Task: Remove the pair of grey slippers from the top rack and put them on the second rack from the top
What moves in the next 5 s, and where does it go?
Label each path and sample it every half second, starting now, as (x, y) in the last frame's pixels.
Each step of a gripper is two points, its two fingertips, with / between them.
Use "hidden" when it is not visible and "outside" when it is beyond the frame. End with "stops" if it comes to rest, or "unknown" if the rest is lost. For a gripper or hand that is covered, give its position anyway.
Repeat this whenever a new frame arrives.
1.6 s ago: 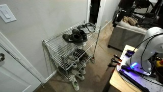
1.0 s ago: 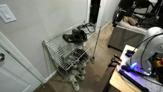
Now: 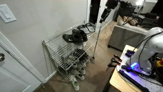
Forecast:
gripper: (103, 21)/(101, 23) (97, 19)/(92, 19) (94, 15)/(89, 15) (91, 14)/(86, 15) (94, 14)/(89, 15) (94, 14)/(88, 15) (93, 21)/(88, 22) (92, 25)/(87, 27) (89, 26)/(84, 27) (87, 26)/(83, 26) (89, 23)/(85, 24)

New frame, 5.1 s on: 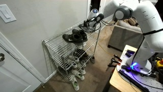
grey slipper: (84, 28) (84, 28) (84, 28) (84, 28) (84, 28) (85, 28) (85, 27) (87, 23) (89, 19) (95, 19) (101, 18)
grey slipper: (89, 27) (89, 28) (89, 28) (89, 28) (89, 28) (90, 27) (90, 26) (92, 23) (94, 19) (99, 18) (104, 17)
gripper: (90, 23)/(85, 24) (89, 25)/(85, 25) (88, 25)/(84, 26) (88, 25)/(84, 26) (88, 25)/(83, 25) (87, 25)/(85, 25) (87, 24)/(86, 24) (88, 20)/(88, 20) (91, 16)/(91, 16) (96, 16)/(95, 16) (104, 13)/(103, 14)

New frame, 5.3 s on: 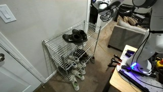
grey slipper: (105, 18) (106, 27) (107, 32) (105, 35) (105, 35) (105, 36) (105, 38) (106, 41) (105, 44) (105, 45) (101, 45)
grey slipper: (107, 16) (108, 25) (108, 30) (106, 32) (106, 33) (106, 33) (107, 35) (108, 39) (107, 41) (106, 43) (103, 43)
gripper: (107, 13)/(107, 13) (108, 23)/(108, 24) (109, 29)/(108, 29) (106, 32)/(106, 32) (106, 33)/(105, 33) (106, 33)/(105, 33) (107, 35)/(107, 36) (107, 39)/(107, 39) (106, 41)/(106, 41) (105, 43)/(104, 43) (101, 43)/(101, 43)

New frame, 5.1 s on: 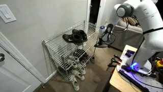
grey slipper: (101, 45) (98, 46) (99, 46) (99, 45) (98, 44) (96, 44) (94, 43) (93, 43) (93, 42) stops
grey slipper: (102, 43) (100, 44) (101, 44) (101, 43) (101, 43) (99, 42) (96, 42) (96, 41) stops
gripper: (101, 43)/(100, 43) (99, 44)/(98, 44) (98, 43)/(98, 43) (99, 42)/(99, 43) (99, 41)/(99, 41) (96, 41)/(96, 41) (94, 40)/(94, 40) (93, 40)/(92, 40) (93, 39)/(93, 39) (94, 39)/(93, 39) (94, 38)/(94, 38)

